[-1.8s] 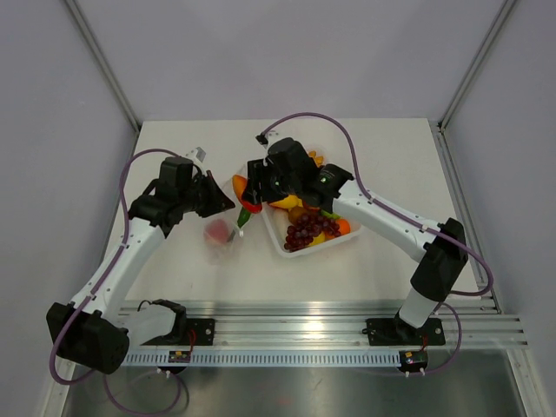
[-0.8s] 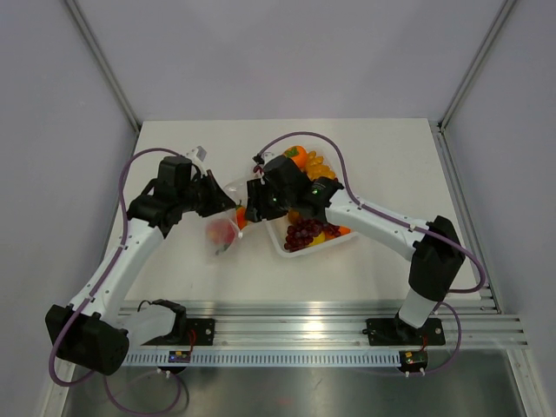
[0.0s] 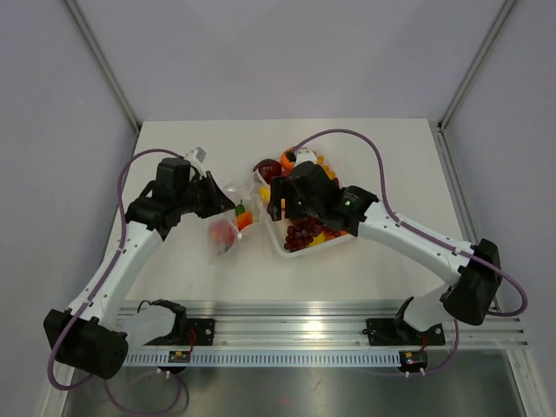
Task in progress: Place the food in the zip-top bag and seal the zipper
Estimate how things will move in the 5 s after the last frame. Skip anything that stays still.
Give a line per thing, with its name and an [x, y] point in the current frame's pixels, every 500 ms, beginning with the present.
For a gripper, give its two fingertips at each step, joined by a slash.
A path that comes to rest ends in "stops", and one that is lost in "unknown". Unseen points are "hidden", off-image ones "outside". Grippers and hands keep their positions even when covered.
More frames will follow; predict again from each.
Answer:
robot's left gripper: [234, 204]/[234, 204] [226, 204]/[226, 204] [223, 205]/[223, 205] [227, 201]/[227, 201] [227, 201]/[227, 201] [228, 202]/[228, 202] stops
robot's right gripper: [269, 209]/[292, 205] [265, 214]/[265, 214] [255, 212]/[277, 206] [310, 211]/[334, 202] [300, 226]/[321, 221] [293, 238]/[311, 235] [294, 242]/[305, 240] [292, 245]/[303, 243] [295, 242]/[315, 237] [297, 225]/[327, 223] [288, 227]/[315, 235]

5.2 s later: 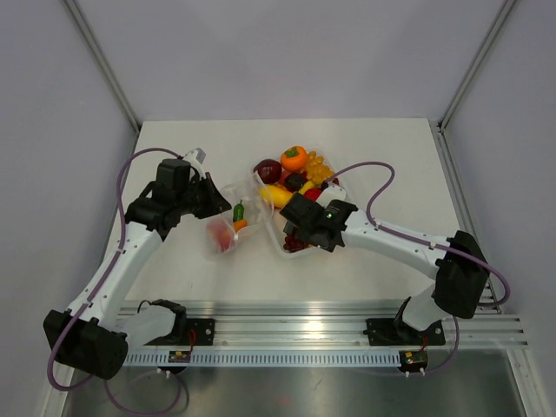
dark red grape bunch: [308, 233] [307, 234] [305, 234] [304, 233] [305, 230] [302, 214] [286, 186] [273, 178] [263, 197] stops
robot's left gripper: [230, 205]/[230, 205] [230, 205]/[230, 205] [230, 206]/[230, 206] [231, 206]/[231, 206] [232, 205]/[232, 205] [238, 205]/[238, 205] [240, 204]/[240, 204] stops
robot's right gripper: [294, 229]/[321, 240] [298, 225]/[324, 238] [295, 222]/[315, 232] [305, 222]/[312, 226] [308, 219]/[315, 222] [312, 195]/[318, 198] [305, 161]/[310, 163] [271, 163]/[275, 164] [255, 191]/[259, 192] [255, 195]/[259, 195] [253, 190]/[257, 190]

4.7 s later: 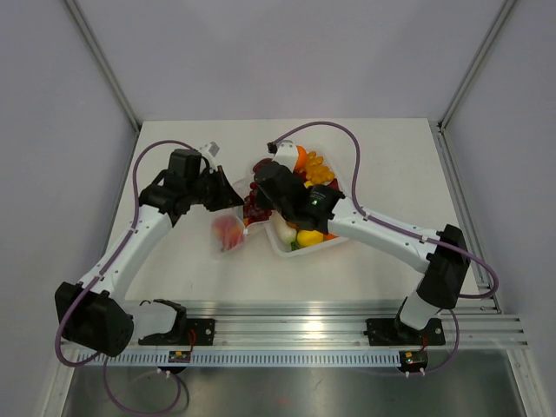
orange-red toy fruit: [241, 228] [241, 228] [241, 229] [239, 231] [235, 236] [233, 238] [232, 238] [235, 240] [240, 242] stops
dark red grape bunch: [260, 202] [259, 198] [255, 197] [253, 205] [252, 216] [250, 219] [247, 220] [245, 221] stops
robot's left gripper: [243, 201]/[243, 201] [244, 203]/[244, 203] [244, 203]/[244, 203] [242, 204]/[242, 204] [240, 200]/[240, 200] [239, 202]/[239, 202] [237, 200]/[237, 200] [224, 203]/[234, 202] [214, 207]/[225, 206] [218, 205]/[218, 205] [217, 203]/[217, 203]
robot's right gripper: [257, 191]/[260, 191] [253, 188]/[257, 188] [251, 183]/[255, 183] [251, 195]/[254, 195] [240, 211]/[262, 209] [265, 192]/[290, 191] [271, 225]/[287, 223] [265, 216]/[265, 216] [259, 212]/[259, 212] [255, 213]/[263, 212] [284, 192]/[312, 192]

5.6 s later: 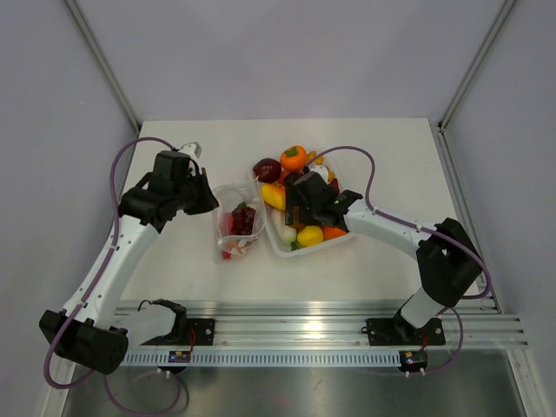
brown kiwi: [297, 218] [298, 217] [299, 207] [286, 206] [256, 217] [241, 224] stops
robot's right gripper: [288, 218]/[316, 217] [287, 220]/[309, 219] [290, 209]/[310, 209] [275, 204]/[295, 202] [238, 208]/[259, 202] [245, 202]/[270, 195] [301, 212]/[328, 210] [297, 235]/[322, 230] [300, 240]/[321, 235] [302, 222]/[323, 217] [295, 200]/[317, 195]

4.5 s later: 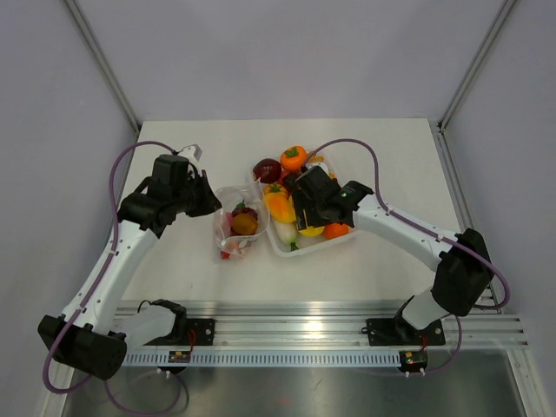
robot's left gripper: [220, 204]/[220, 204] [221, 206]/[221, 206] [221, 206]/[221, 206] [222, 206]/[222, 206] [222, 207]/[222, 207] [222, 207]/[222, 207] [222, 208]/[222, 208] [222, 208]/[222, 208] [222, 208]/[222, 208] [230, 208]/[230, 208] [235, 209]/[235, 209]
robot's right gripper: [301, 223]/[323, 218] [296, 199]/[317, 195] [300, 235]/[326, 228] [296, 237]/[320, 231] [303, 231]/[317, 227] [300, 229]/[325, 224] [296, 227]/[322, 227] [300, 227]/[320, 227] [306, 219]/[325, 220] [309, 212]/[328, 213] [308, 204]/[325, 205]

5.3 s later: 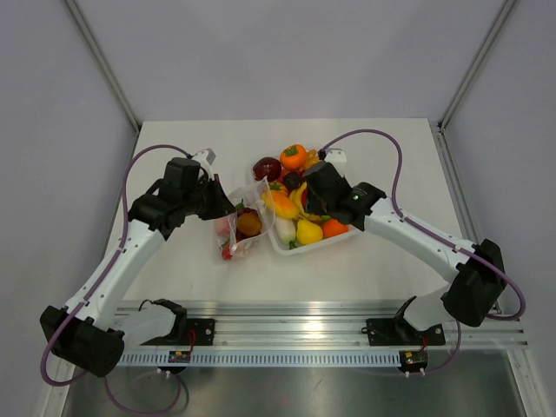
yellow pear: [308, 232] [308, 233] [309, 233] [311, 232] [315, 226] [294, 216] [251, 206] [244, 209] stops
robot's right gripper: [309, 202]/[324, 203] [298, 222]/[325, 217] [296, 227]/[319, 218] [303, 224]/[312, 220] [310, 215]/[321, 212] [295, 186]/[307, 183] [246, 191]/[258, 186] [236, 196]/[247, 192] [246, 199]/[262, 194] [262, 208]/[282, 202] [269, 210]/[269, 210]

